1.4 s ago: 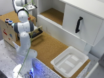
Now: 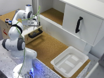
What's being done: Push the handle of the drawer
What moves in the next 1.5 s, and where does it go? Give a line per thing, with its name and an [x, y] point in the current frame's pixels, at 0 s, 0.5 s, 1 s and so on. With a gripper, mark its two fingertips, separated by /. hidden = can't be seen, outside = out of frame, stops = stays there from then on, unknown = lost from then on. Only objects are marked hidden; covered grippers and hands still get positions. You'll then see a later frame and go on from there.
gripper: [34, 27]/[28, 27] [34, 28]/[28, 28] [39, 29]/[33, 28] [42, 33]/[37, 31]

